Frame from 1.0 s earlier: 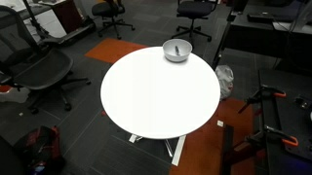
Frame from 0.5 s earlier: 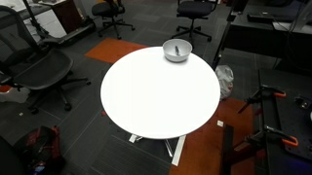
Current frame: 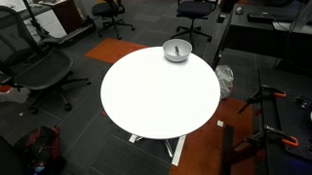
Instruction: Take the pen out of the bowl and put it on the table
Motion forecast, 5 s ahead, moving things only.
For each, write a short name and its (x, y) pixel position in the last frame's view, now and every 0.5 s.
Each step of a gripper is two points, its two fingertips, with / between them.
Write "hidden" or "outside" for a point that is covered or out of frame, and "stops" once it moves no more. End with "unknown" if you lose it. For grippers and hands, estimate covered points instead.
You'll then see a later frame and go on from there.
teal-capped marker pen: (177, 51) (177, 51) (177, 51) (177, 51) (177, 51) (177, 51) (177, 51) (177, 51) (176, 50) (175, 49) (175, 45)
gripper: (221, 8)/(219, 21) (206, 14)/(197, 24) (197, 20)/(183, 25) (192, 29)/(177, 31) (189, 38)/(174, 39) (185, 42)/(171, 44) (184, 47)/(171, 49) (181, 51)/(172, 52) (177, 52)/(175, 53) (175, 49)/(173, 49) (173, 41)/(171, 42)

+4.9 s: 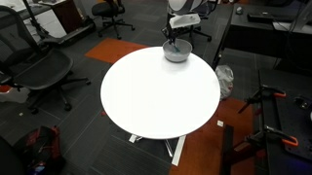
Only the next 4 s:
teal-capped marker pen: (175, 45) (178, 43) (184, 47) (190, 55) (196, 62) (198, 67) (198, 71) (197, 74) (196, 77)
gripper: (174, 43)/(171, 43) (174, 38)/(171, 39) (178, 42)/(176, 43) (185, 54)/(183, 56) (190, 61)/(189, 63) (193, 66)/(192, 68) (194, 67)/(191, 72) (193, 60)/(189, 70) (193, 50)/(189, 61)

